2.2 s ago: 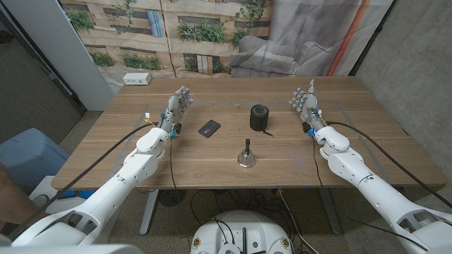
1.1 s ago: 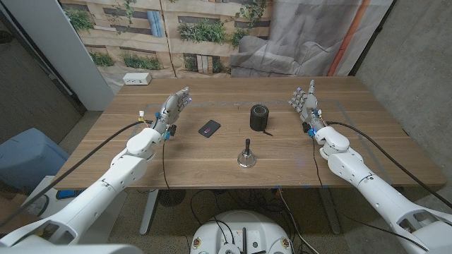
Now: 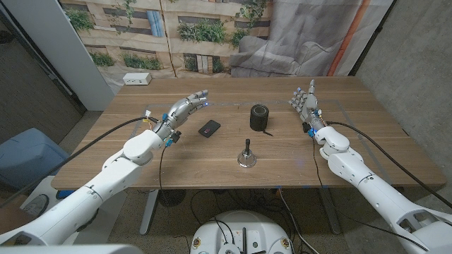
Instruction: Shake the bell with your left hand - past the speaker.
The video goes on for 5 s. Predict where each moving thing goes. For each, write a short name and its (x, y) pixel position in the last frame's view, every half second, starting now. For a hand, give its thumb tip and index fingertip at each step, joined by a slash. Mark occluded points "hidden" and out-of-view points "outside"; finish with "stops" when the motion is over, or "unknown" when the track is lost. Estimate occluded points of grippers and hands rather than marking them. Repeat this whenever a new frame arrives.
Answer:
left robot hand: (206, 98)/(207, 91) (215, 108)/(217, 98) (224, 117)/(227, 104) (234, 130)/(240, 114) (242, 139)/(248, 120) (246, 145)/(252, 126) (247, 148)/(252, 130) (247, 152)/(253, 134) (247, 153)/(252, 136) (246, 153)/(249, 138) (246, 152)/(247, 139)

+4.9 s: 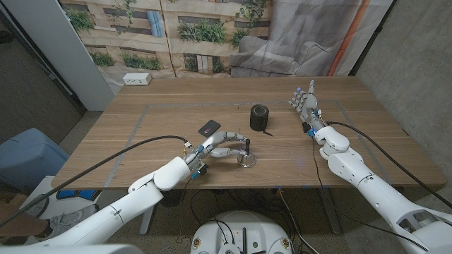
silver handbell with black handle: (246, 156) (246, 156) (246, 156) (246, 156) (246, 156) (246, 155) (246, 154) (245, 151) (243, 146) (238, 140) (234, 136)
left robot hand: (246, 152)/(247, 139) (246, 151)/(246, 139) (248, 151)/(246, 140) (249, 151)/(246, 142) (248, 150)/(245, 143) (248, 148)/(245, 142) (247, 147)/(244, 142) (246, 144)/(243, 138) (242, 139)/(241, 134) (236, 134)/(236, 129) (233, 131)/(233, 126)

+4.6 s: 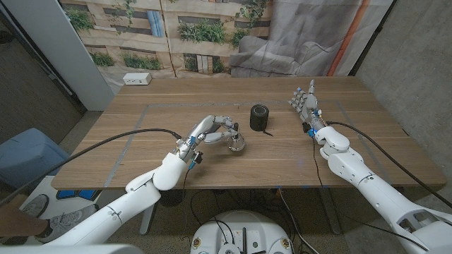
silver handbell with black handle: (237, 139) (234, 135) (230, 131) (227, 127) (226, 127) (226, 128) (227, 130) (228, 133) (231, 135) (234, 135) (237, 135)
left robot hand: (235, 133)/(234, 128) (233, 130)/(233, 126) (230, 127)/(231, 123) (227, 125)/(230, 120) (226, 123)/(226, 118) (225, 122)/(224, 117) (226, 123)/(224, 119) (227, 124)/(223, 120) (229, 125)/(224, 121) (231, 126)/(225, 122) (233, 126)/(227, 122)

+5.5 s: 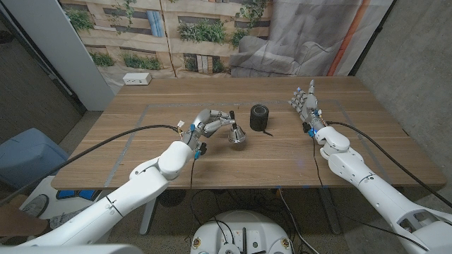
robot's left hand: (235, 121) (237, 121) (238, 123) (238, 124) (238, 124) (234, 122) (230, 122) (231, 124) (231, 126) stops

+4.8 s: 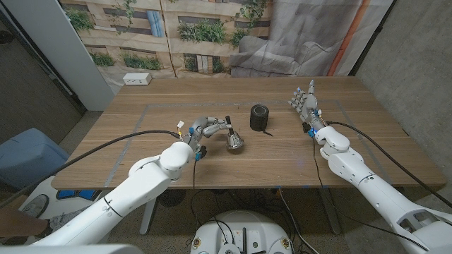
silver handbell with black handle: (234, 136) (234, 134) (234, 133) (233, 132) (231, 128) (230, 128) (229, 129) (228, 130) stops

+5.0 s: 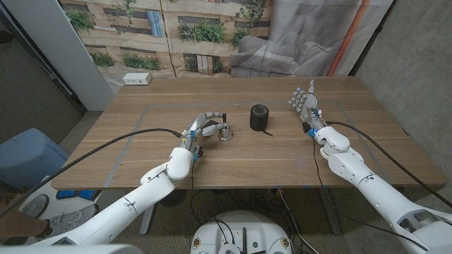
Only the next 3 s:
left robot hand: (227, 125)/(223, 115) (226, 124)/(221, 112) (226, 123)/(218, 109) (222, 118)/(214, 104) (212, 109)/(206, 99) (201, 101)/(196, 97) (189, 97)/(185, 96)

